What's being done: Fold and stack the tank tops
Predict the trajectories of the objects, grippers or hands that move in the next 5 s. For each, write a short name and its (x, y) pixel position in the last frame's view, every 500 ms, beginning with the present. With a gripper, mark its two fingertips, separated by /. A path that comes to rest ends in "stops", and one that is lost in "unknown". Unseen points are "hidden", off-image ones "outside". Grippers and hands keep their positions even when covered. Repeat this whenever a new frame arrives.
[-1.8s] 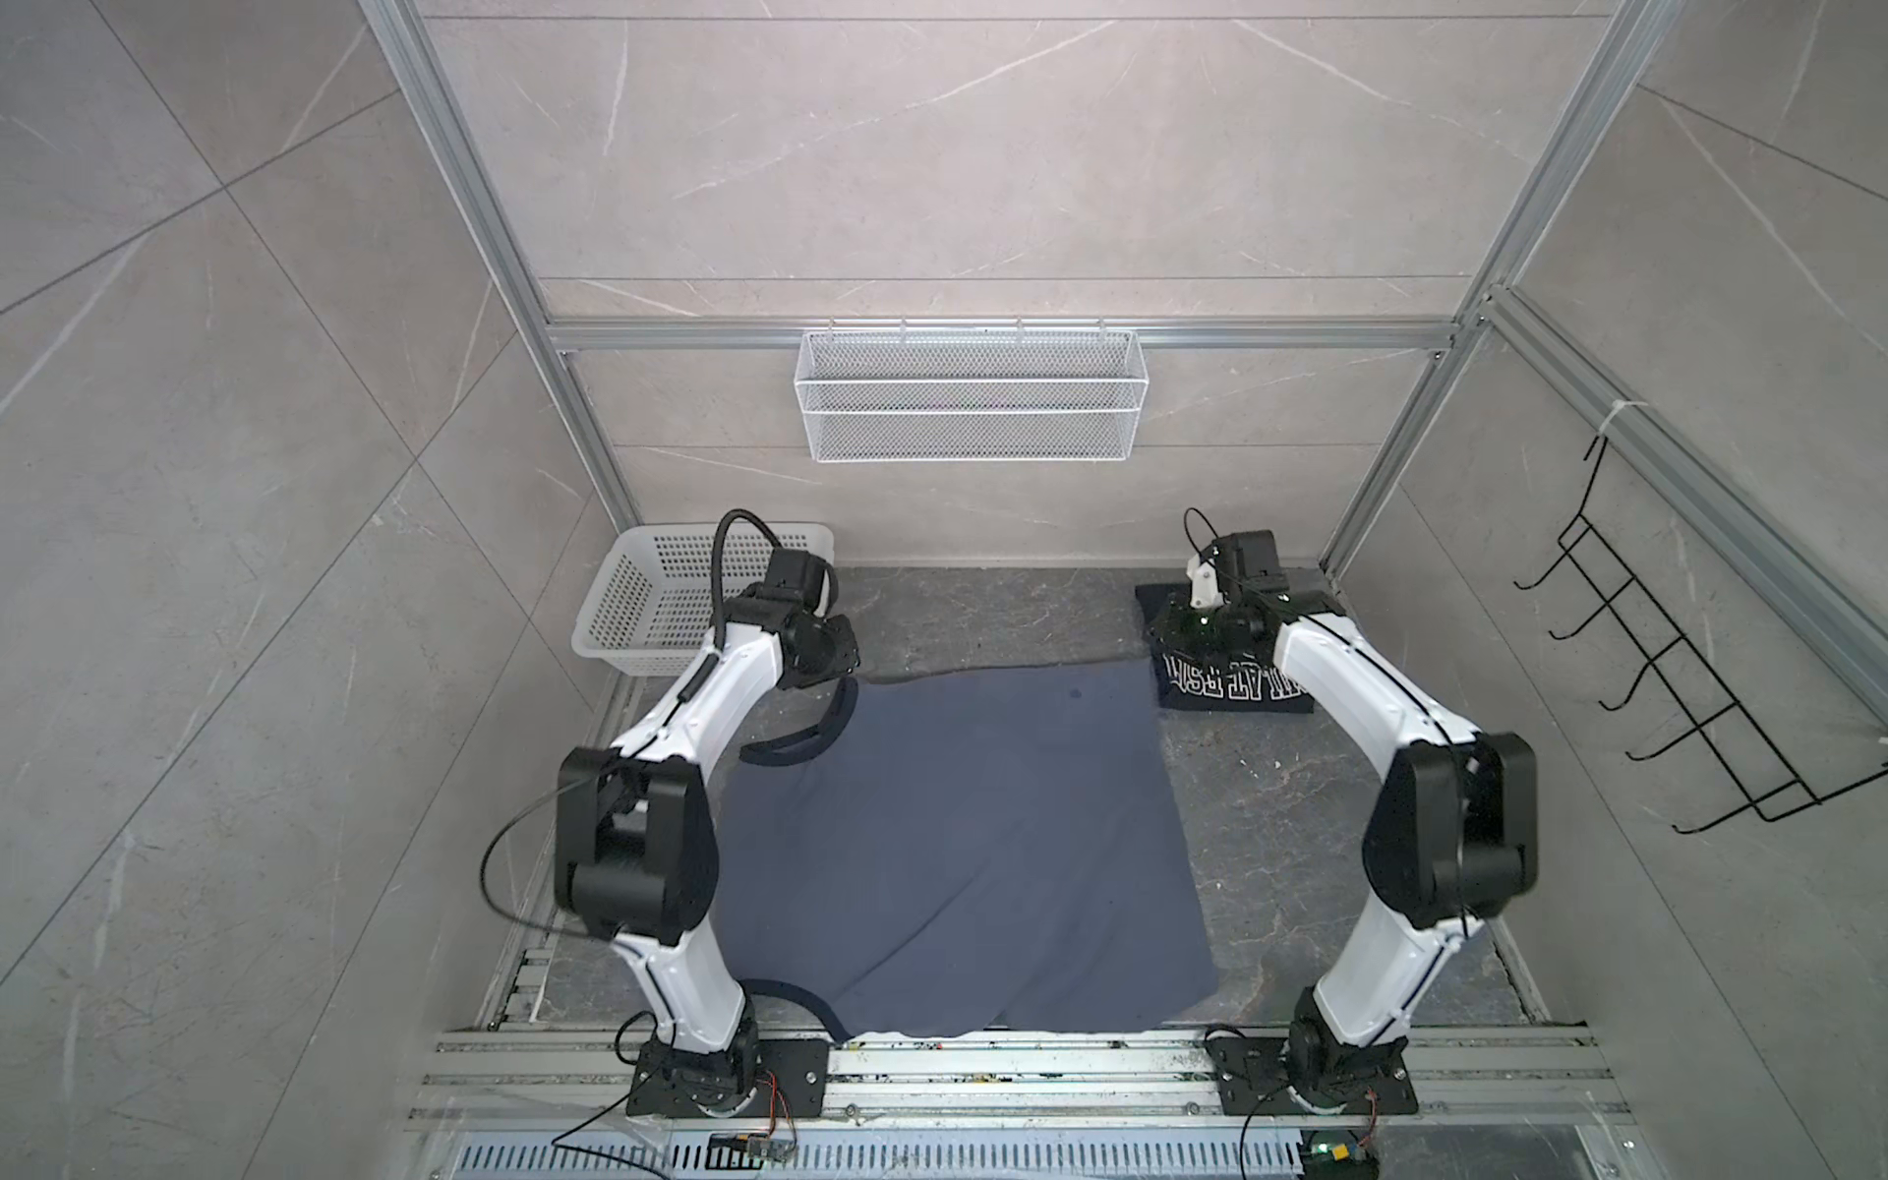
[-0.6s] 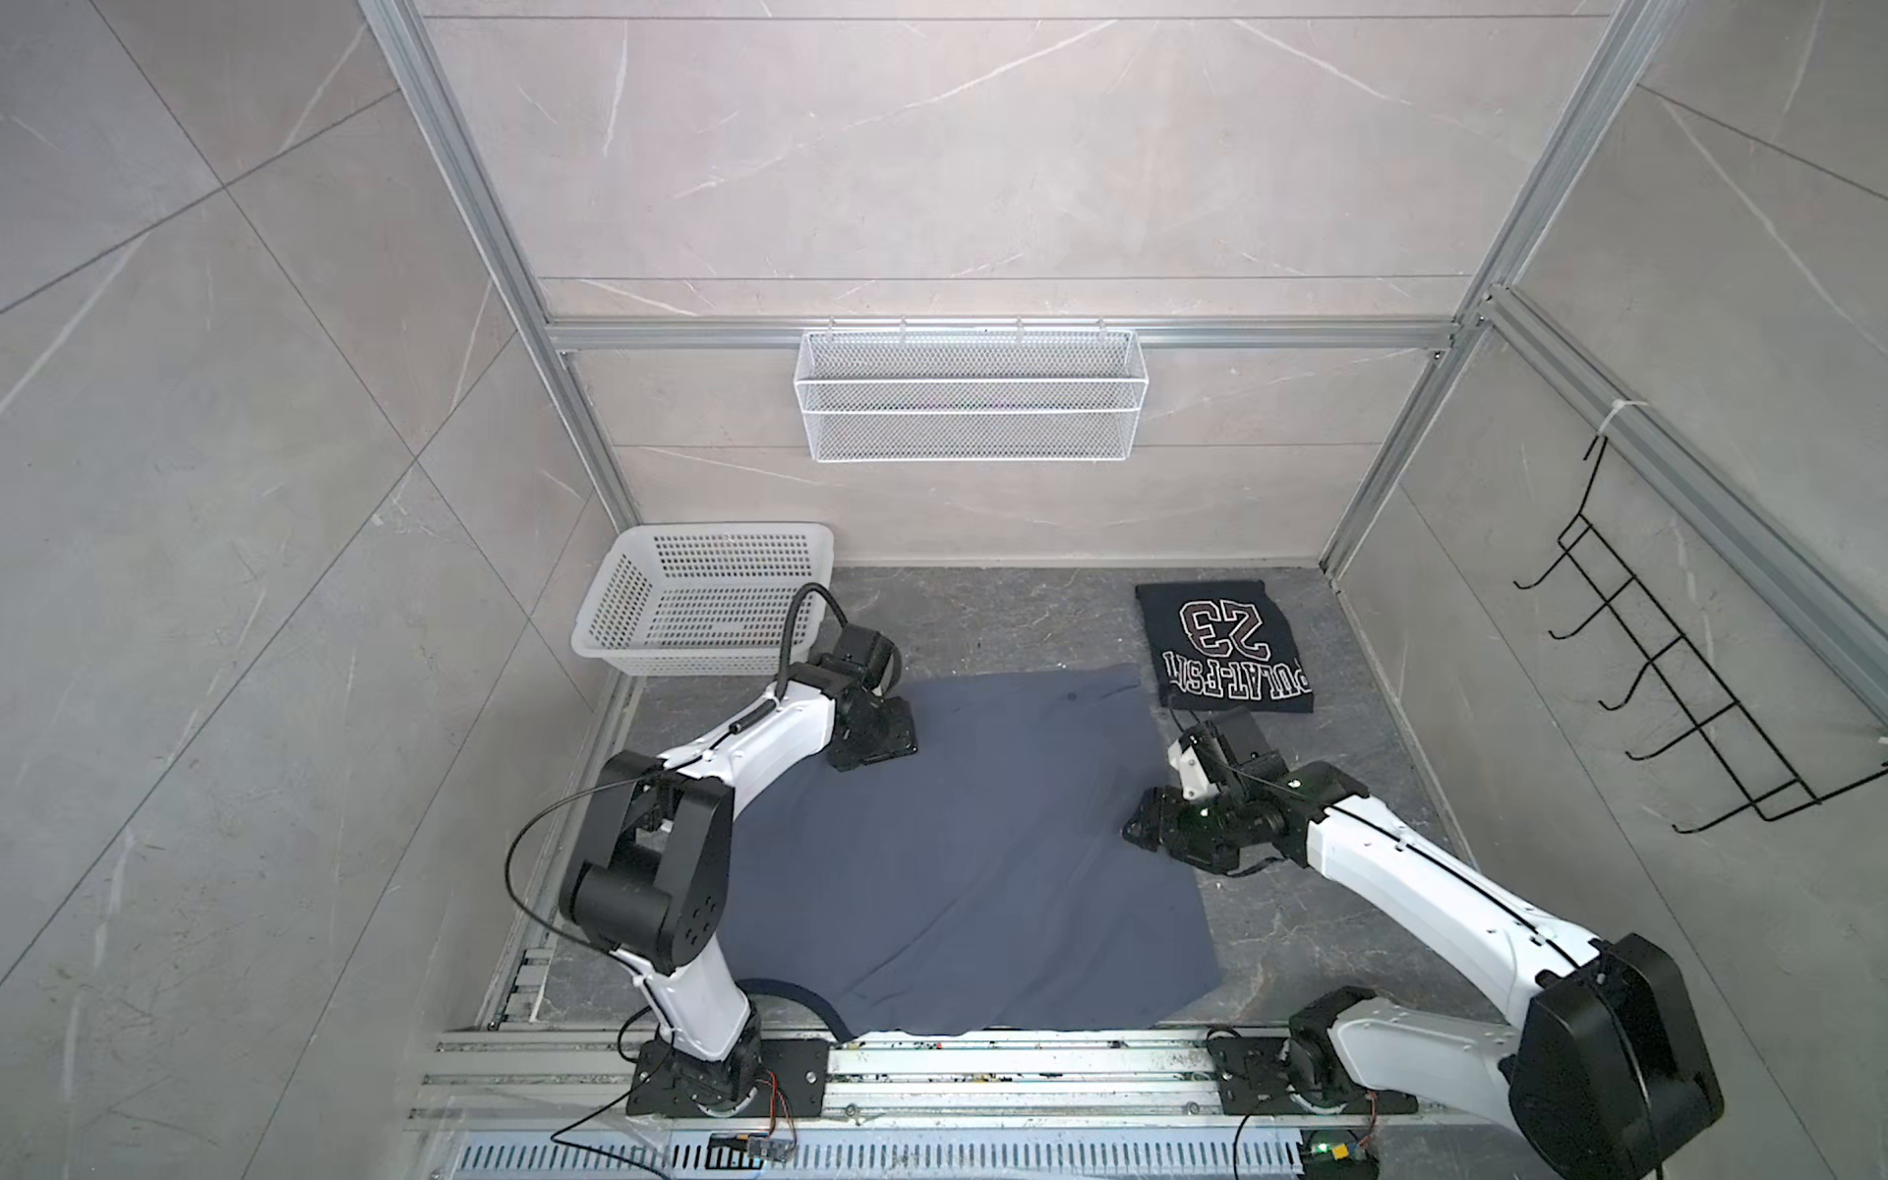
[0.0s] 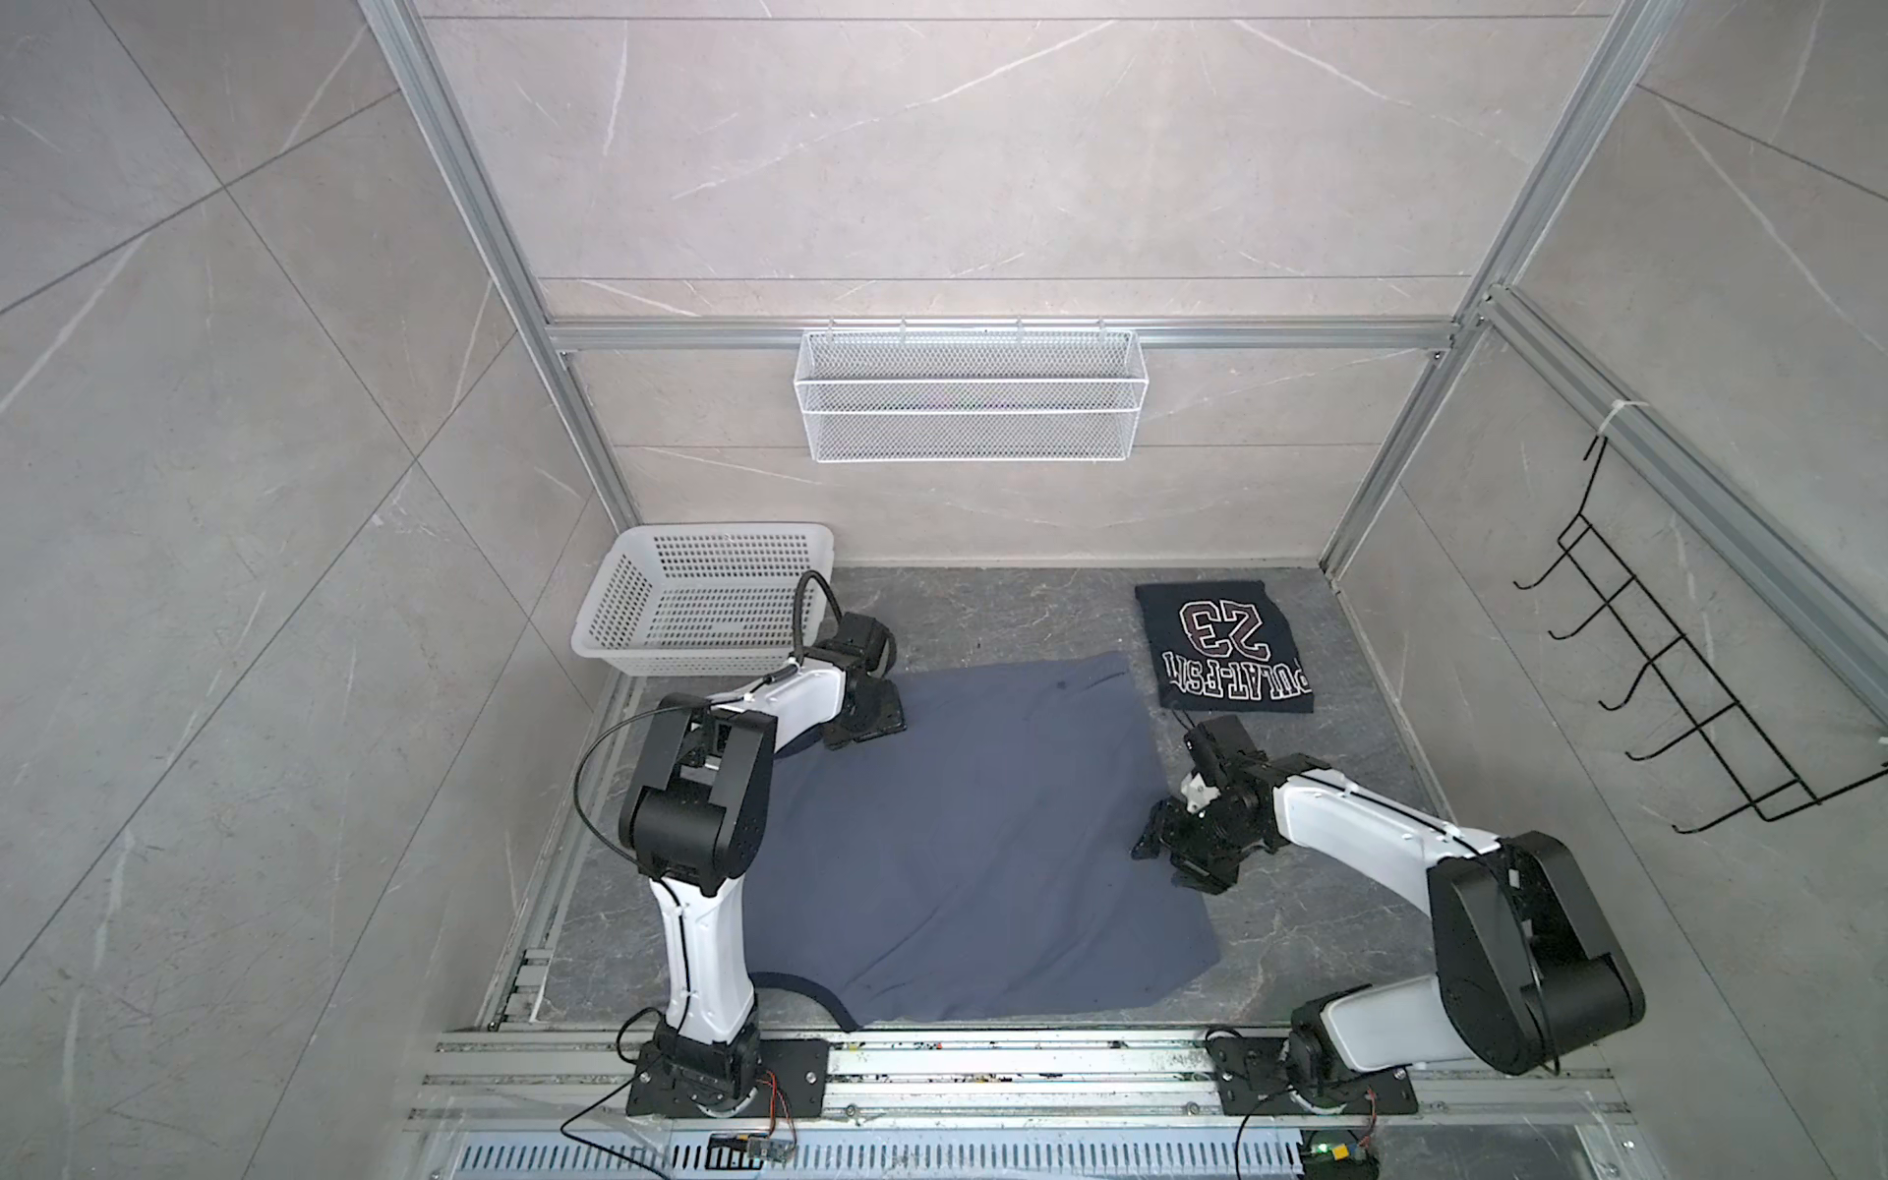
blue-grey tank top: (959, 847) (965, 822) (967, 814) (961, 810) (961, 808) (960, 808) (956, 808) (956, 808) (971, 814) (995, 821) (1012, 829)
left gripper: (888, 735)/(900, 726) (917, 715)/(935, 699) (913, 806)/(931, 783) (894, 856)/(910, 840) (888, 871)/(901, 858) (888, 870)/(900, 858) (888, 870)/(900, 858) (888, 870)/(900, 858) (883, 858)/(895, 845) (875, 840)/(887, 826) (860, 829)/(878, 808)
right gripper: (1145, 858)/(1136, 850) (1187, 832)/(1173, 816) (1209, 903)/(1192, 880) (1156, 861)/(1145, 846) (1153, 819)/(1144, 807) (1155, 855)/(1147, 843) (1136, 870)/(1127, 858) (1136, 870)/(1127, 858) (1171, 885)/(1162, 871) (1225, 907)/(1214, 891) (1261, 912)/(1243, 888)

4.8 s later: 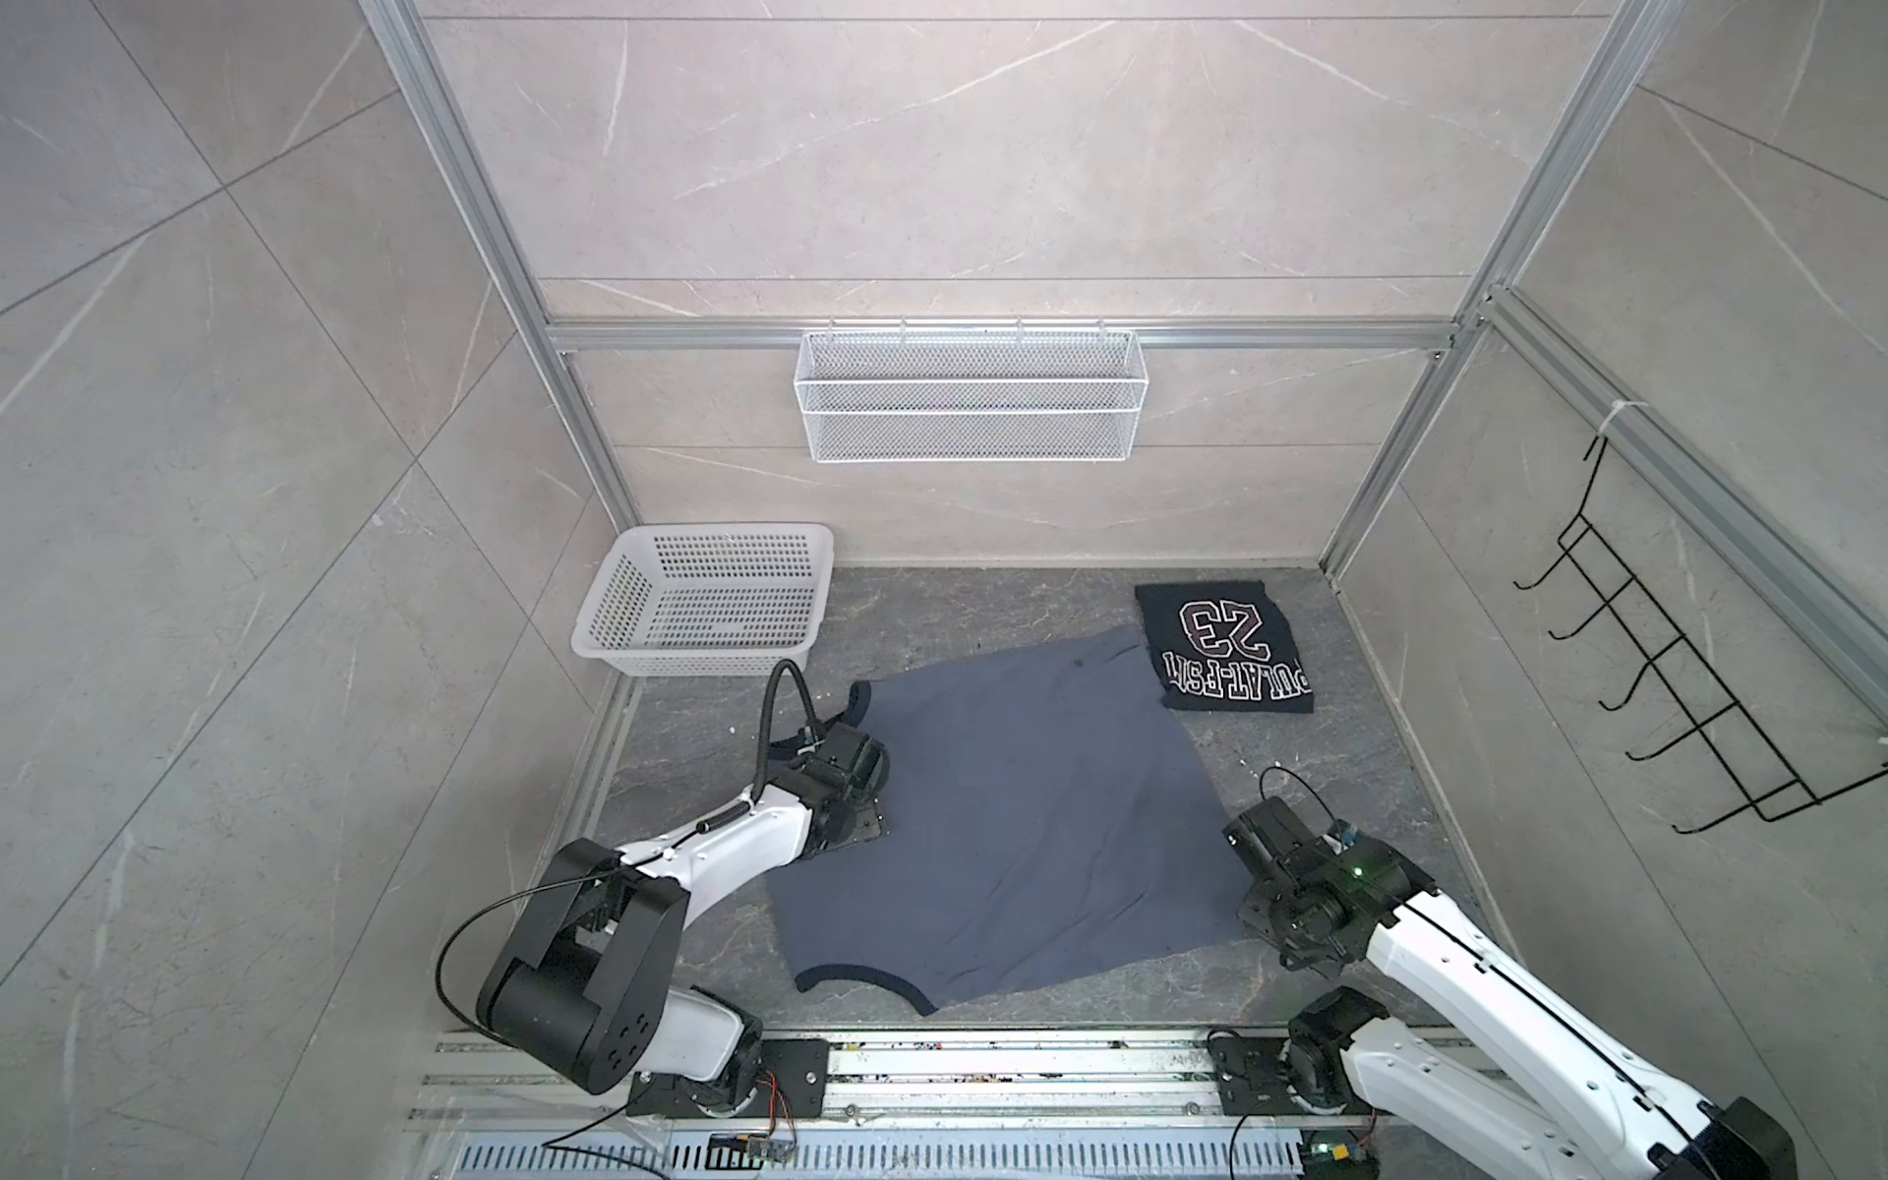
left gripper: (870, 829)/(882, 814) (822, 832)/(841, 807) (782, 835)/(800, 810) (872, 796)/(883, 782) (894, 773)/(903, 763) (848, 776)/(857, 765) (830, 774)/(840, 761) (832, 770)/(843, 756) (773, 764)/(783, 749) (733, 781)/(745, 765) (772, 867)/(793, 845)
right gripper: (1257, 920)/(1245, 903) (1219, 886)/(1201, 864) (1165, 855)/(1149, 837) (1158, 857)/(1146, 844) (1155, 858)/(1143, 847) (1153, 858)/(1142, 847) (1153, 859)/(1142, 848) (1153, 861)/(1142, 849) (1168, 849)/(1156, 837) stops

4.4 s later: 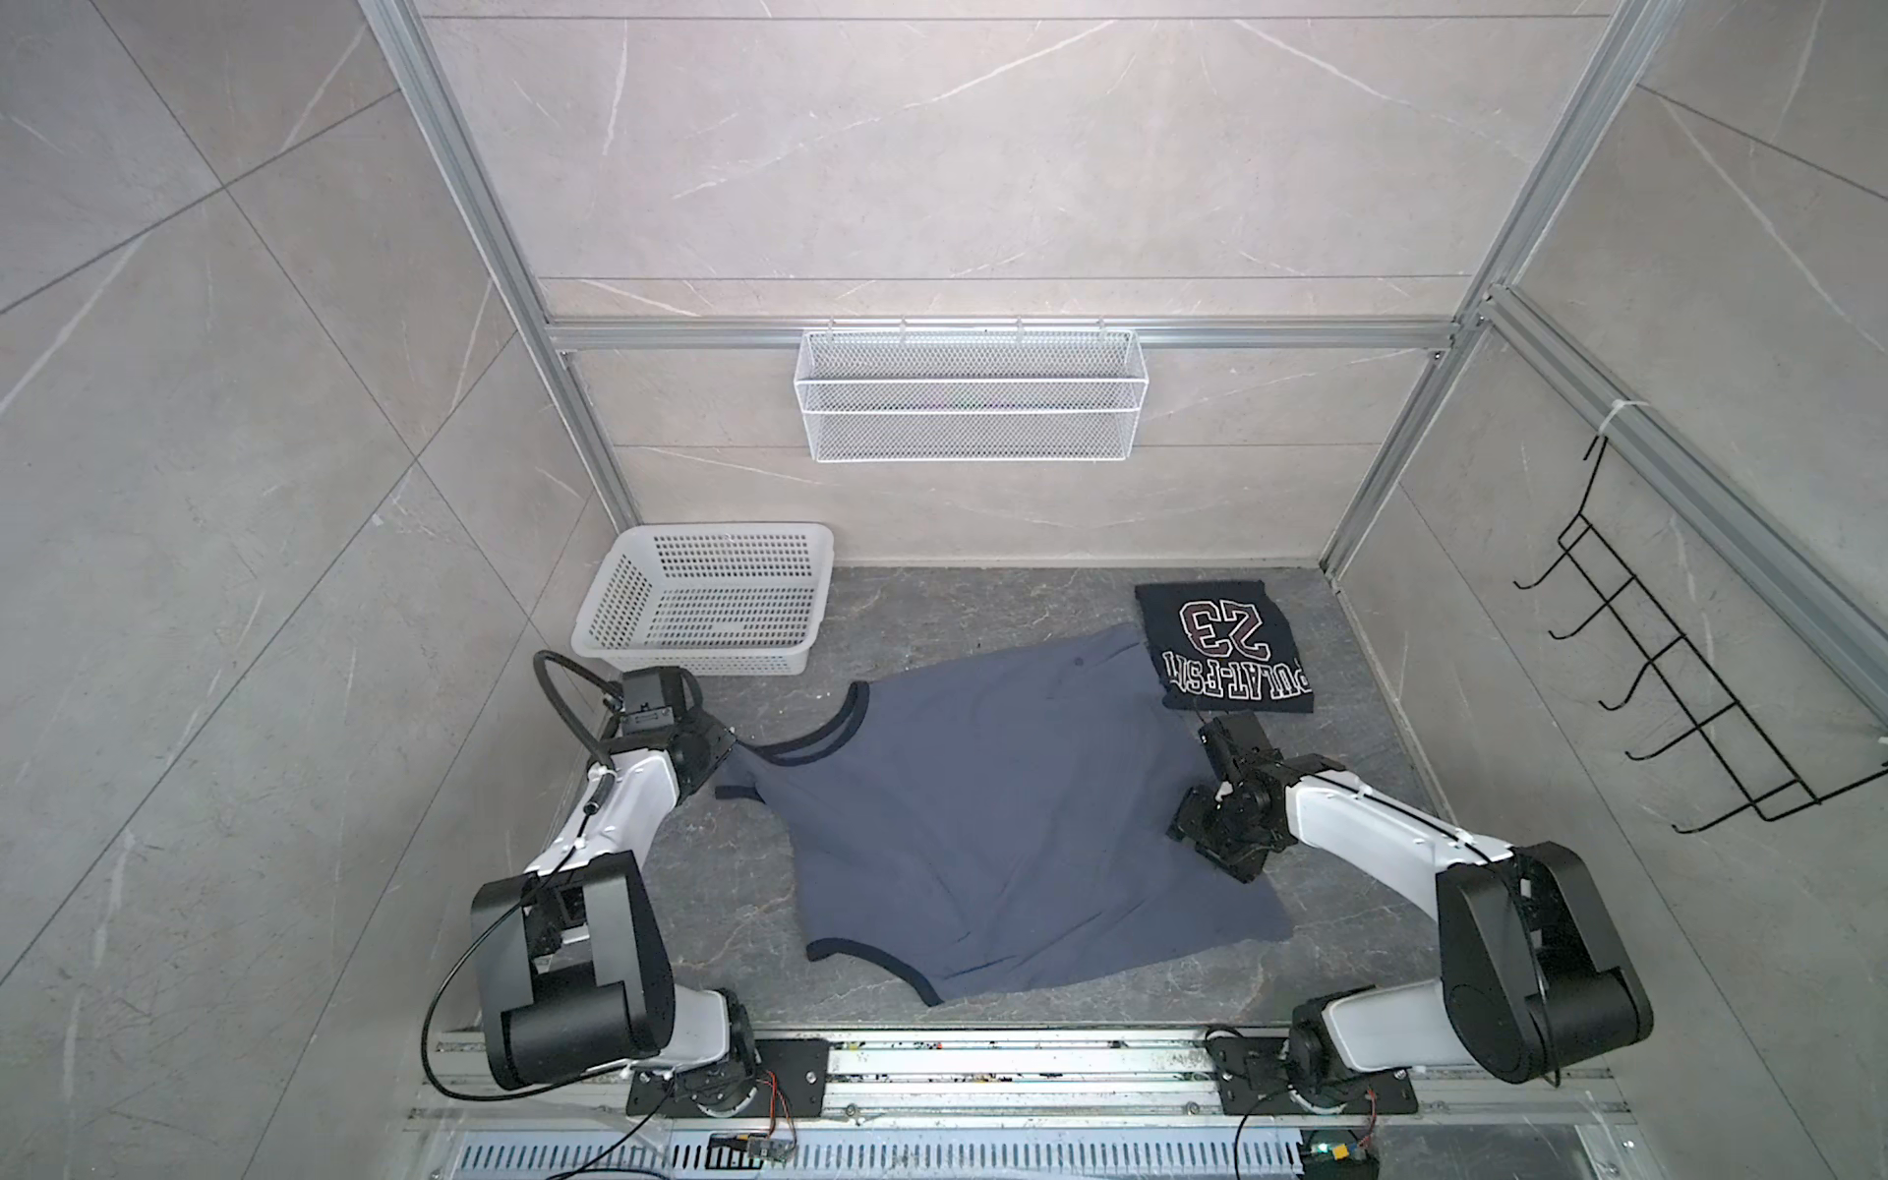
left gripper: (723, 758)/(732, 743) (762, 844)/(780, 824) (800, 930)/(828, 904) (868, 910)/(881, 898) (964, 821)/(978, 808) (902, 883)/(916, 867) (900, 947)/(923, 926) (909, 936)/(927, 921) (905, 940)/(921, 927) (906, 965)/(928, 945) (905, 969)/(932, 946)

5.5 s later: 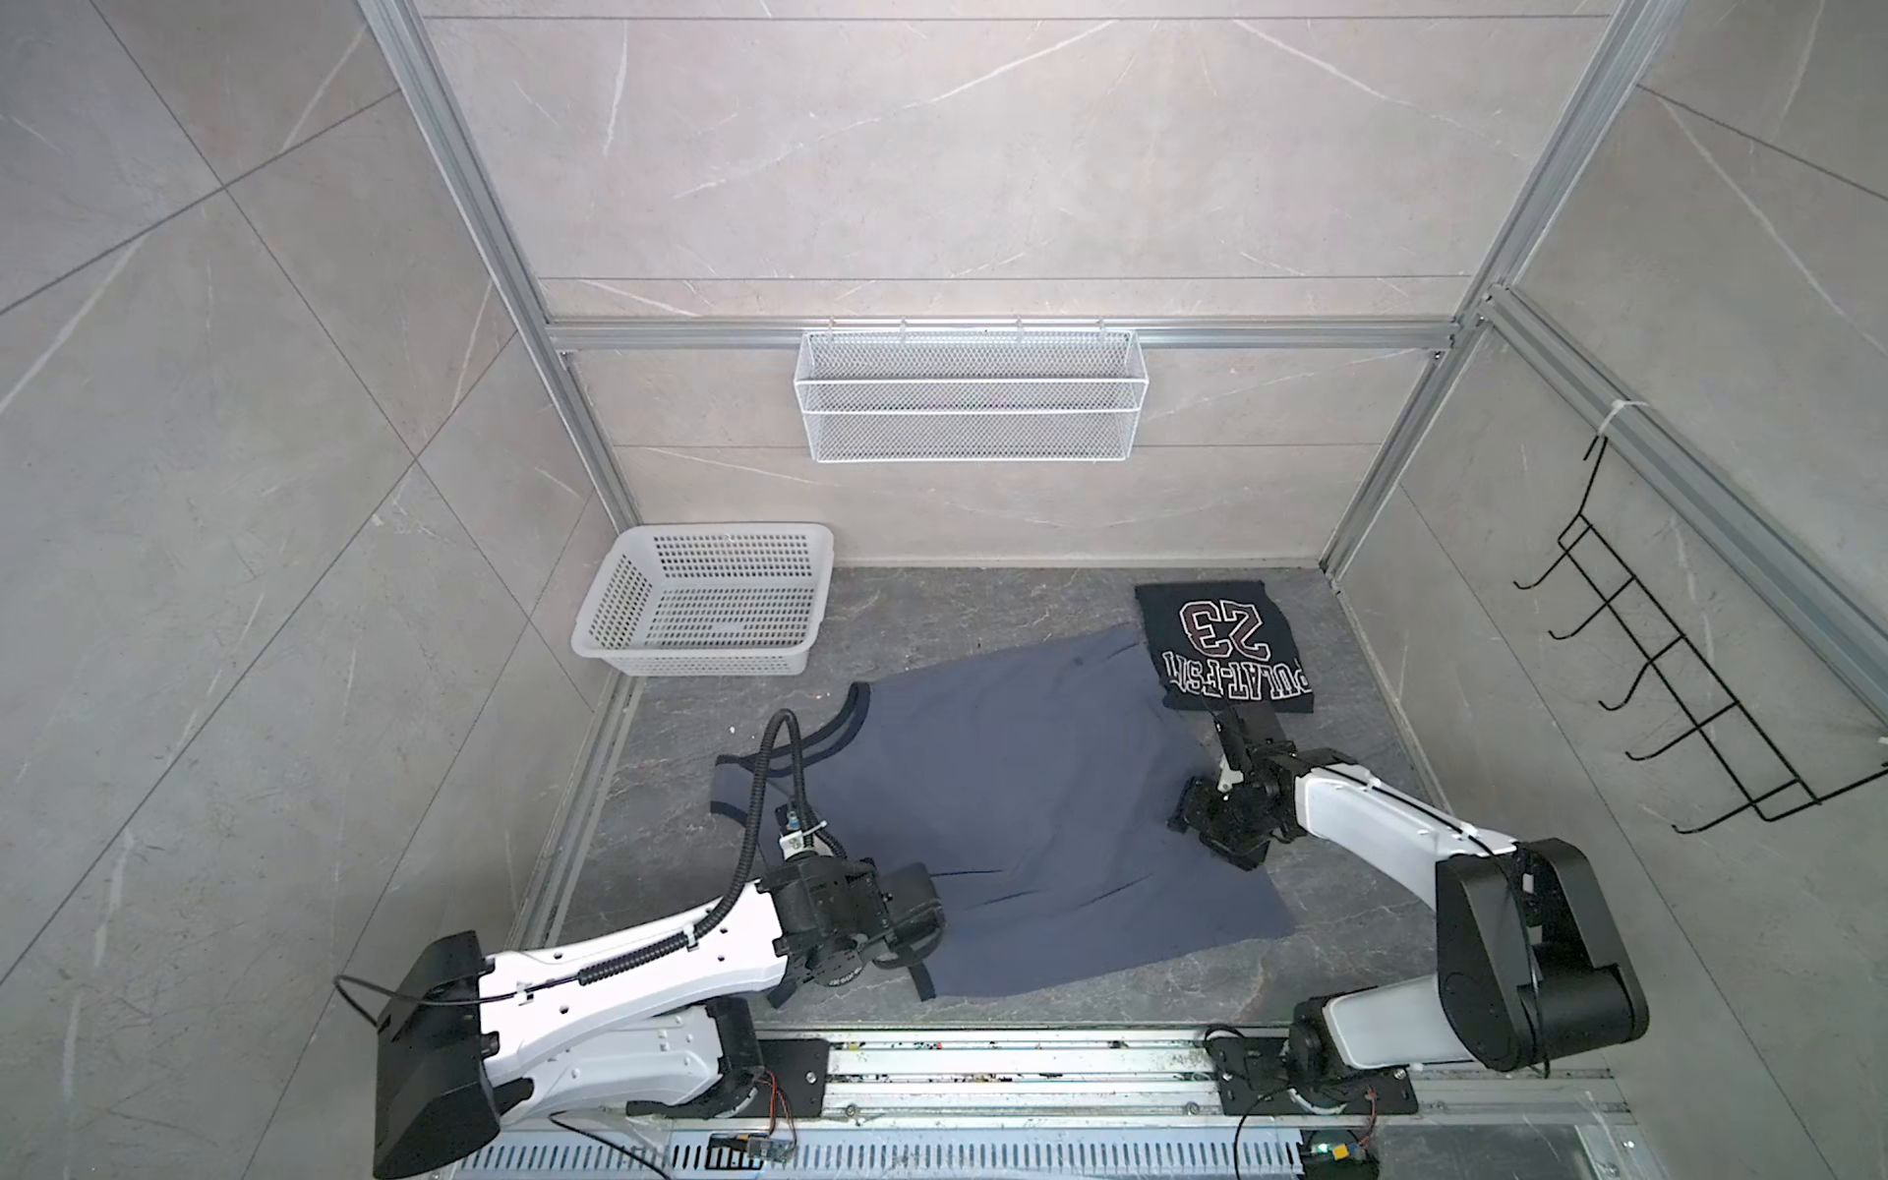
blue-grey tank top: (1006, 823) (1006, 823) (1003, 823) (1008, 823) (1021, 824) (1028, 827) (1030, 829) (1015, 829) (978, 833) (960, 841) (956, 844)
left gripper: (891, 962)/(917, 941) (855, 932)/(873, 917) (853, 909)/(867, 894) (850, 913)/(865, 898) (847, 925)/(864, 911) (860, 912)/(879, 896) (892, 894)/(912, 876) (899, 882)/(916, 865) (855, 838)/(870, 823) (865, 791)/(880, 776) (894, 808)/(912, 794)
right gripper: (1183, 829)/(1171, 817) (1162, 853)/(1151, 841) (1180, 835)/(1168, 823) (1199, 828)/(1187, 816) (1222, 819)/(1211, 807) (1233, 818)/(1221, 807) (1207, 846)/(1195, 834) (1154, 897)/(1142, 884) (1110, 931)/(1098, 916) stops

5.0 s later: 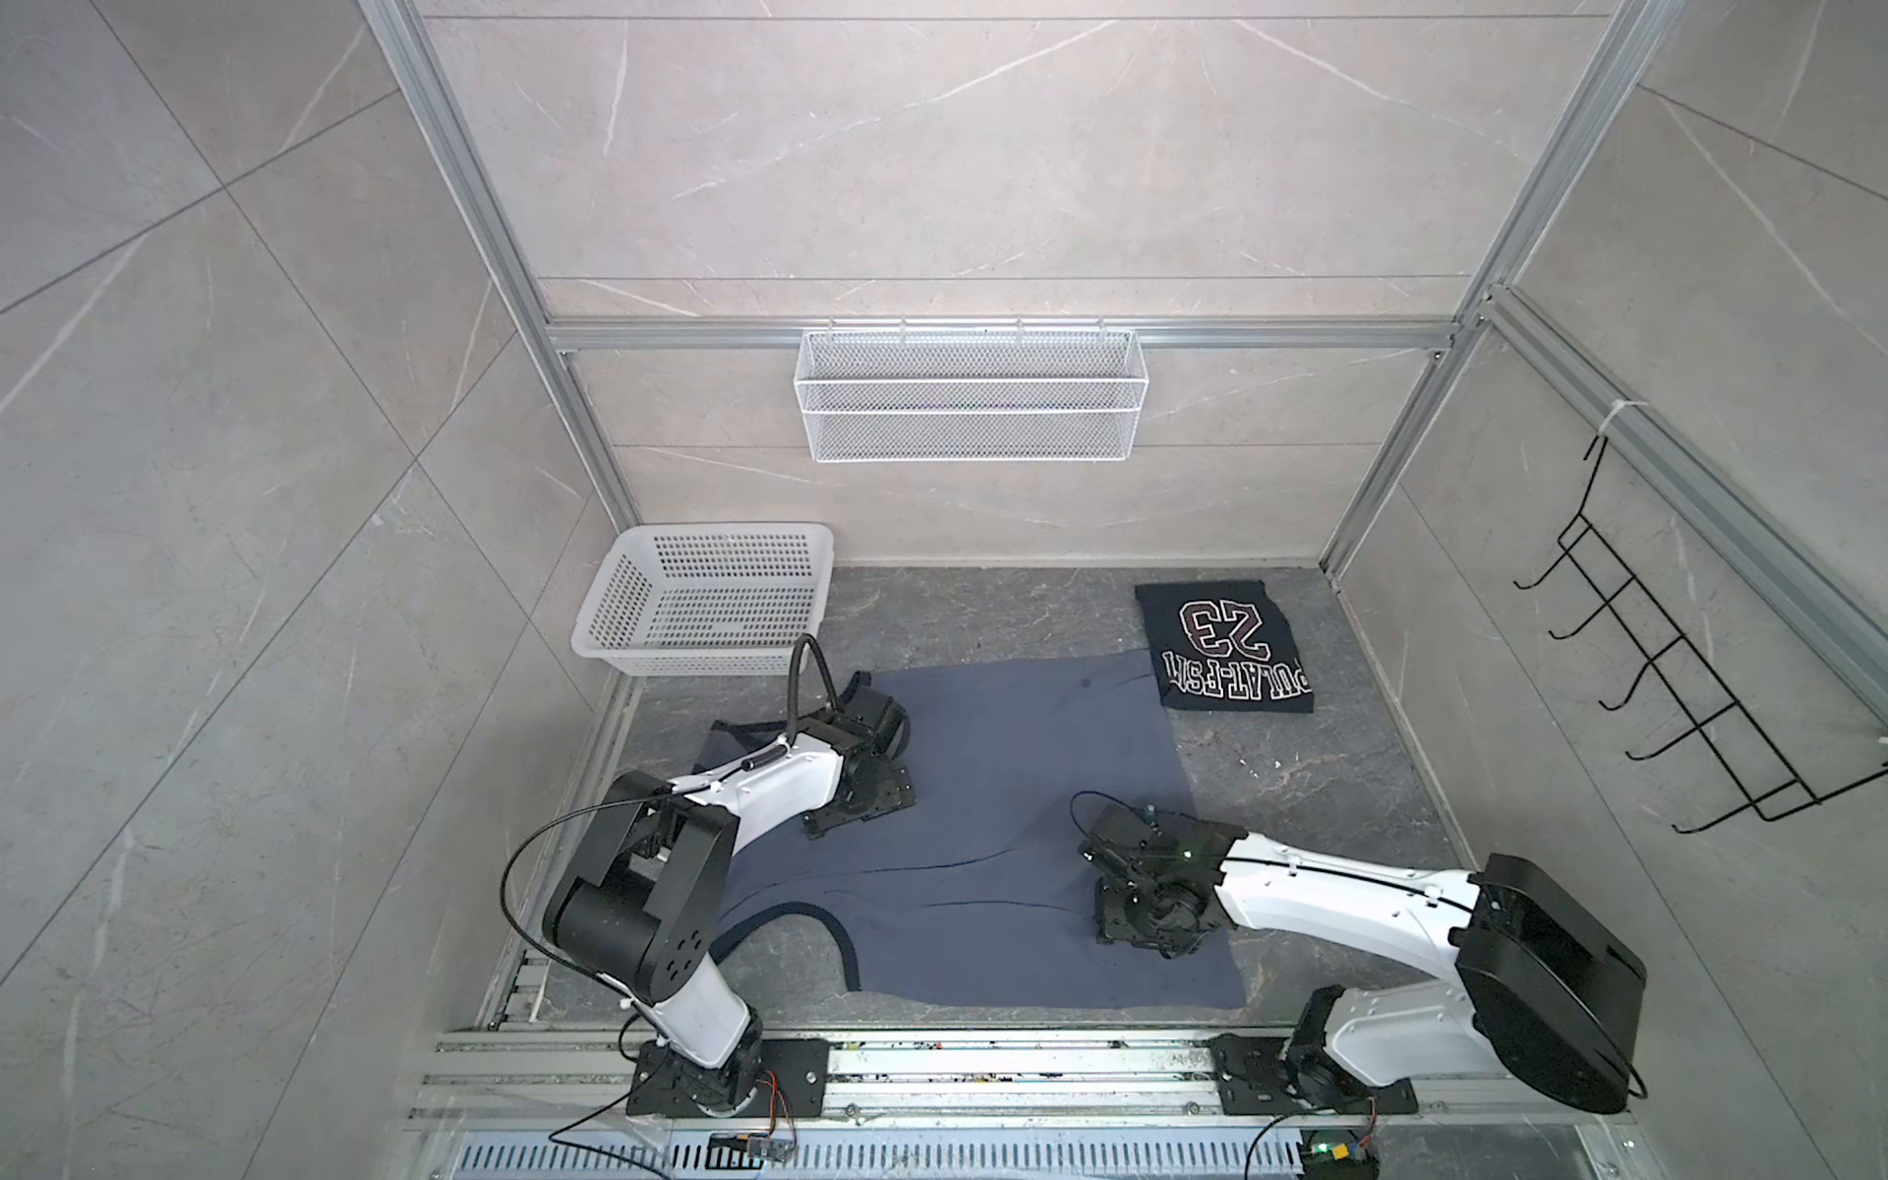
left gripper: (894, 808)/(912, 794) (913, 670)/(934, 653) (893, 669)/(916, 660) (891, 675)/(912, 666) (880, 679)/(895, 673) (863, 671)/(875, 665) (856, 664)/(868, 658) (853, 664)/(865, 658) (850, 673)/(861, 667) (850, 732)/(861, 725) (850, 806)/(861, 796)
right gripper: (1109, 941)/(1097, 926) (1126, 767)/(1111, 747) (1135, 695)/(1120, 680) (1130, 671)/(1118, 659) (1127, 656)/(1116, 647) (1116, 647)/(1108, 640) (1115, 642)/(1109, 636) (1123, 640)/(1117, 634) (1145, 640)/(1139, 634) (1161, 691)/(1155, 684) (1176, 752)/(1168, 744)

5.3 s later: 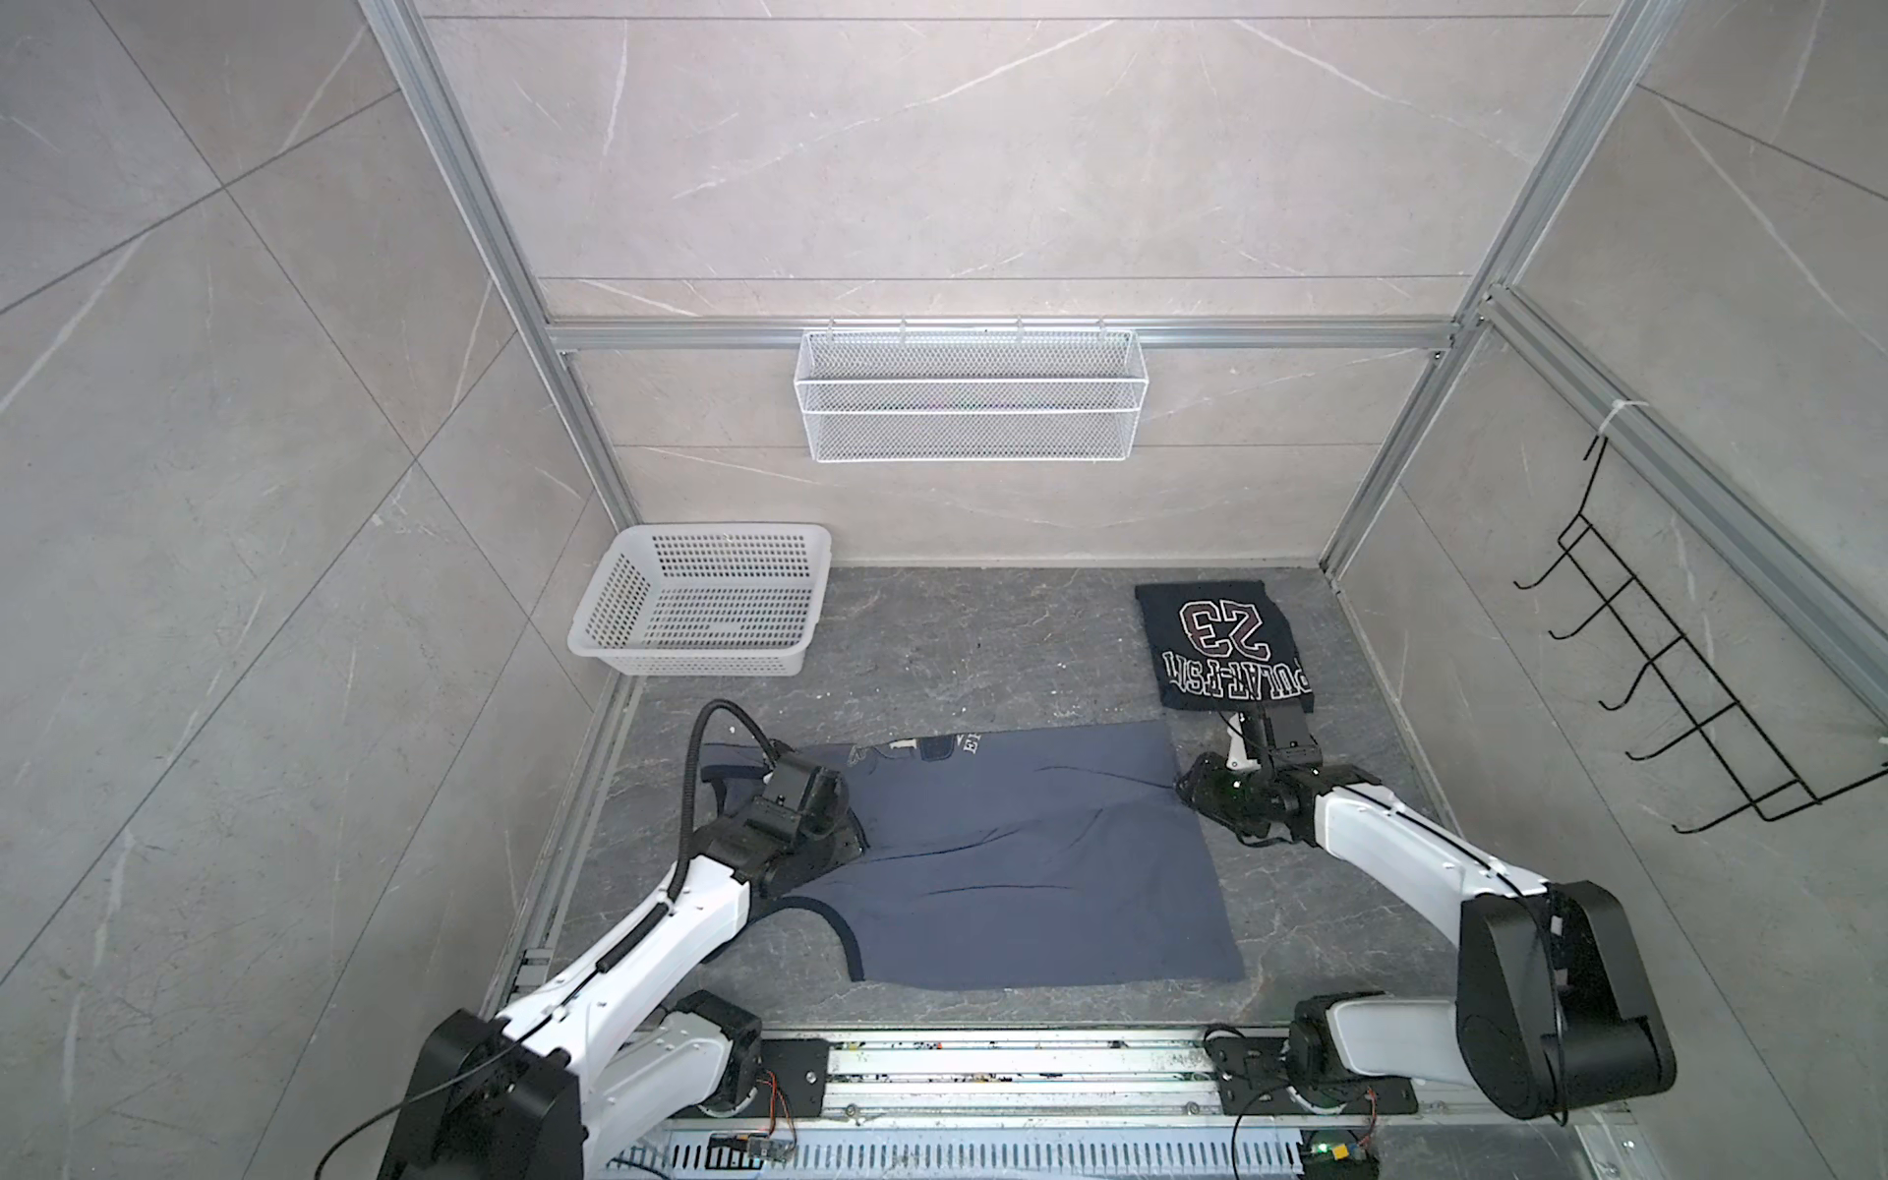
blue-grey tank top: (962, 858) (962, 858) (962, 858) (962, 858) (962, 858) (967, 858) (970, 854) (966, 824) stops
left gripper: (850, 855)/(861, 844) (747, 784)/(773, 763) (721, 776)/(738, 755) (710, 774)/(724, 757) (699, 773)/(711, 758) (796, 754)/(822, 730) (866, 769)/(882, 753) (870, 735)/(884, 723) (888, 780)/(915, 759) (882, 883)/(912, 861) (873, 950)/(903, 929)
right gripper: (1186, 794)/(1177, 785) (1155, 763)/(1138, 740) (1130, 762)/(1116, 743) (1133, 754)/(1120, 739) (1136, 746)/(1124, 735) (1125, 738)/(1110, 721) (1104, 747)/(1092, 734) (1093, 716)/(1084, 707) (1139, 741)/(1125, 720) (1189, 840)/(1173, 818) (1218, 909)/(1201, 888)

